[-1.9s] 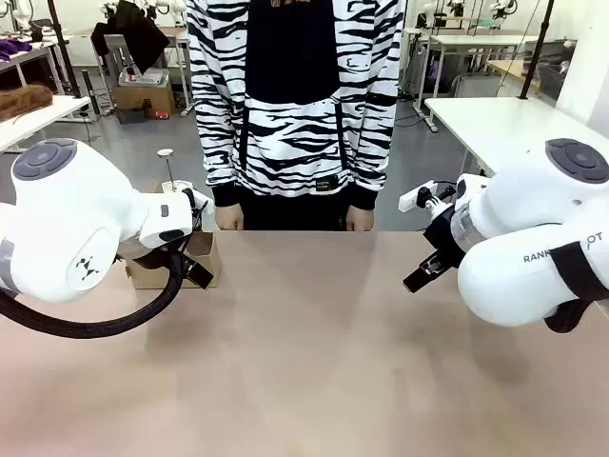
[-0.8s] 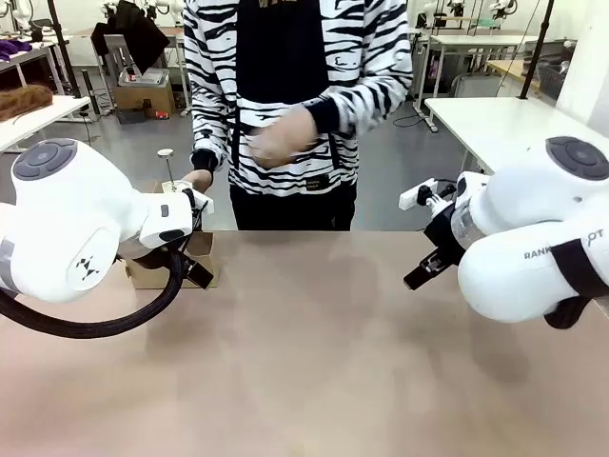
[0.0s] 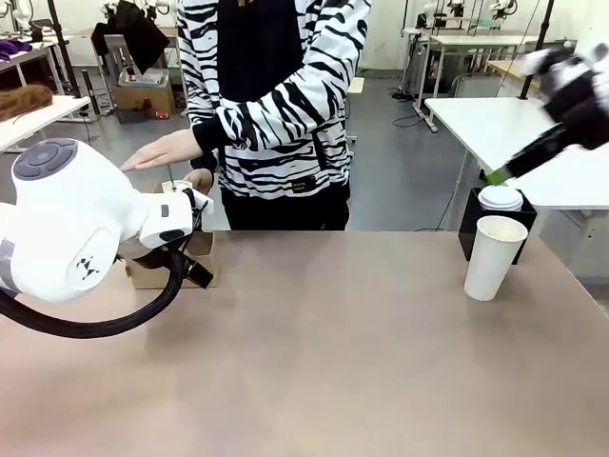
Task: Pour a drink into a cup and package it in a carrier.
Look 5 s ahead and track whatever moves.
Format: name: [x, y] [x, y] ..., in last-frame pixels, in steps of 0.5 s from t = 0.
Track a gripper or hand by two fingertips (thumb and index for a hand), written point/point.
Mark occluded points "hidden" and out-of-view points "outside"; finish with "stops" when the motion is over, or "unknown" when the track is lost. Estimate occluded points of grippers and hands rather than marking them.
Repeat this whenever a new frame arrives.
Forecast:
glass French press: [186, 213] [186, 213] [186, 213] [186, 213] [186, 213] [187, 210] [190, 202] [193, 194] [222, 154] [248, 129] [249, 135]
hand on the left: [186, 182]/[189, 197] [186, 182]/[189, 197] [186, 182]/[189, 197] [187, 182]/[190, 197] [187, 183]/[190, 197] [188, 181]/[191, 194] [191, 173]/[193, 187] [193, 165]/[196, 180] [217, 125]/[218, 138] [237, 96]/[236, 113] [233, 97]/[233, 119]
hand on the right: [143, 162]/[122, 169] [143, 163]/[122, 170] [147, 169]/[126, 175] [150, 174]/[130, 182] [154, 181]/[134, 188] [159, 181]/[138, 187] [165, 168]/[144, 173] [170, 155]/[150, 160] [208, 108]/[188, 109] [241, 78]/[223, 79] [244, 83]/[227, 88]
robot's right gripper: [520, 162]/[497, 178] [564, 174]/[557, 190] [564, 169]/[553, 187] [593, 204]/[585, 223] [552, 243]/[545, 260] [536, 251]/[529, 269] [527, 252]/[521, 270] [515, 249]/[507, 268] [499, 250]/[491, 268] [482, 245]/[475, 261] [480, 245]/[474, 260]

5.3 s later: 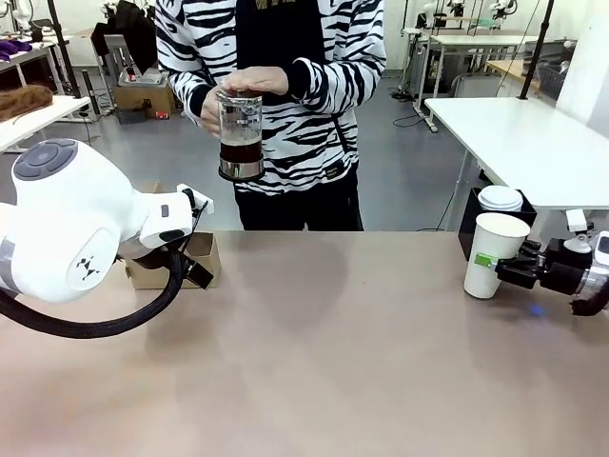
white paper cup: [495, 255] [468, 217] [403, 199] [367, 205] [363, 210] stops
glass French press: [241, 135] [237, 139] [240, 135] [260, 132] [293, 140] [317, 155] [326, 162] [325, 163] [324, 165] stops
hand on the left: [224, 96]/[225, 120] [221, 99]/[221, 123] [223, 98]/[225, 119] [244, 98]/[245, 115] [279, 106]/[277, 121] [311, 122]/[306, 136] [327, 128]/[320, 142] [334, 127]/[324, 142] [340, 127]/[328, 141] [345, 127]/[333, 139] [329, 131]/[320, 146]
hand on the right: [235, 82]/[219, 88] [232, 85]/[215, 90] [239, 82]/[222, 85] [264, 79]/[251, 81] [295, 83]/[294, 90] [319, 101]/[331, 115] [329, 111]/[348, 130] [329, 112]/[353, 135] [330, 114]/[358, 141] [333, 115]/[362, 143] [324, 116]/[350, 139]
robot's right gripper: [481, 244]/[476, 258] [467, 201]/[461, 213] [382, 186]/[371, 195] [355, 202]/[343, 213] stops

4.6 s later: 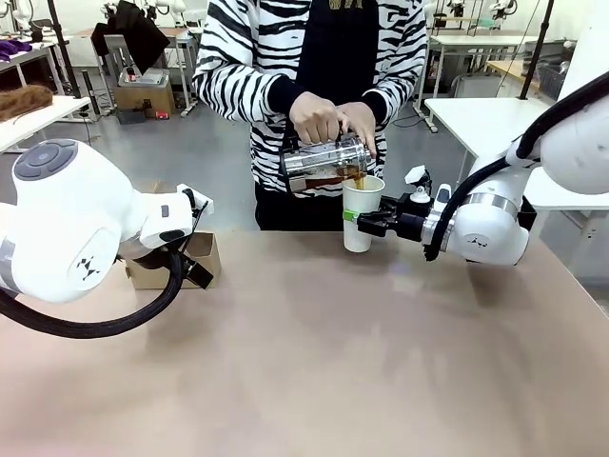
glass French press: [325, 165] [321, 169] [316, 167] [255, 178] [205, 199] [189, 212] stops
hand on the left: [346, 127]/[334, 139] [324, 132]/[317, 148] [300, 136]/[299, 155] [247, 146]/[248, 163] [208, 166]/[209, 180] [195, 180]/[197, 192] [207, 197]/[206, 208] [230, 223]/[224, 232] [261, 229]/[259, 237] [295, 229]/[299, 237] [325, 231]/[335, 240]
hand on the right: [333, 115]/[363, 144] [322, 116]/[347, 138] [308, 115]/[322, 130] [254, 128]/[246, 137] [208, 152]/[190, 159] [192, 168]/[174, 174] [246, 181]/[236, 189] [340, 199]/[343, 209] [399, 198]/[407, 208] [450, 192]/[461, 202] [468, 182]/[483, 193]

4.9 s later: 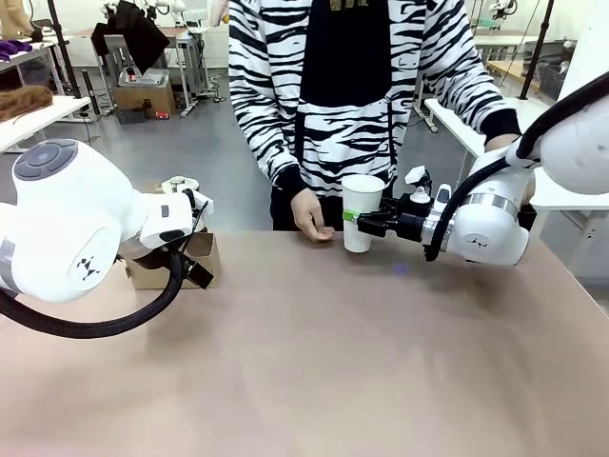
glass French press: [187, 214] [187, 214] [187, 214] [187, 214] [187, 214] [187, 214] [187, 214] [187, 214] [235, 204] [335, 176] [440, 150]
white plastic lid: hidden [374, 161] [368, 172] [363, 183] stops
hand on the left: [322, 229]/[331, 237] [337, 237]/[349, 251] [341, 238]/[351, 252] [342, 238]/[348, 250] [343, 239]/[349, 251] [290, 228]/[286, 235] [235, 204]/[233, 214] [184, 178]/[187, 191] [233, 166]/[232, 178] [326, 148]/[323, 161] [426, 136]/[422, 149]
hand on the right: [490, 187]/[503, 197] [381, 163]/[400, 178] [351, 166]/[366, 183] [342, 174]/[351, 192] [342, 172]/[365, 183] [373, 193]/[384, 201] [370, 199]/[377, 208] [356, 200]/[363, 209] [372, 186]/[377, 194] outside outside

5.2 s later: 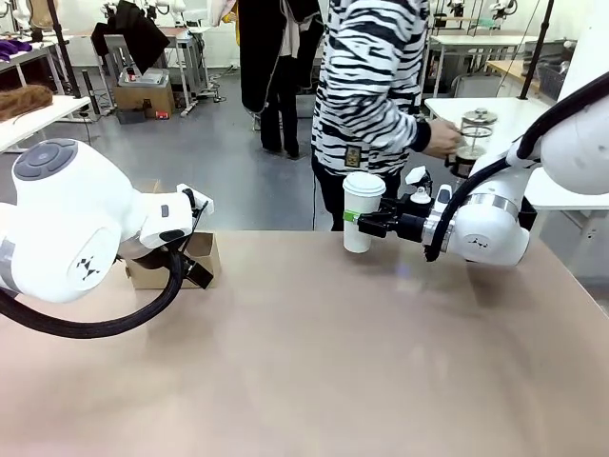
white paper cup: [362, 212] [362, 212] [362, 212] [362, 212] [362, 212] [362, 212] [362, 212] [370, 200] [409, 144] [441, 94] [448, 81]
glass French press: [474, 144] [485, 127] [497, 109] [511, 101] [519, 99] [524, 103] [527, 108] stops
white plastic lid: [364, 184] [364, 184] [364, 184] [364, 184] [364, 184] [364, 184] [364, 184] [373, 170] [414, 107] [451, 46] [460, 27]
hand on the left: [461, 134]/[456, 148] [473, 116]/[469, 129] [486, 98]/[483, 109] [502, 90]/[499, 101] [512, 88]/[508, 99] [518, 93]/[513, 105] [521, 98]/[516, 110] [521, 101]/[515, 112] [521, 103]/[514, 115] outside [399, 131]/[395, 140]
robot's right gripper: [356, 203]/[344, 214] [356, 203]/[344, 214] [356, 203]/[344, 214] [356, 203]/[344, 214] [356, 203]/[344, 214] [356, 203]/[344, 214] [356, 203]/[344, 214] [356, 203]/[345, 213] [400, 137]/[387, 148] [438, 71]/[427, 80] [439, 72]/[429, 80]

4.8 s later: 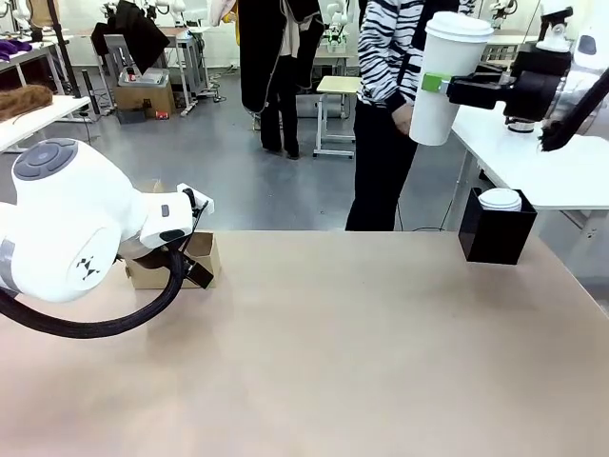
hand on the left: [412, 127]/[408, 136] [378, 139]/[374, 146] [348, 146]/[344, 152] [332, 136]/[329, 142] [308, 138]/[305, 144] [277, 142]/[275, 148] [268, 144]/[267, 150] [274, 146]/[273, 152] [263, 151]/[262, 157] [240, 160]/[241, 165] [232, 166]/[234, 171]
hand on the right: outside outside [415, 137]/[419, 144] [415, 148]/[416, 155] [393, 144]/[394, 150] [365, 137]/[365, 143] [356, 140]/[356, 146] [358, 148]/[360, 154] [347, 151]/[349, 157] [327, 151]/[327, 158] [325, 151]/[324, 158]
robot's left gripper: [208, 285]/[176, 264] [208, 285]/[176, 264] [208, 285]/[176, 264] [197, 256]/[160, 240] [173, 184]/[125, 176] [176, 171]/[128, 168] [179, 184]/[133, 183] [173, 193]/[138, 191] [164, 201]/[153, 201] [165, 201]/[160, 201] [162, 200]/[161, 200]

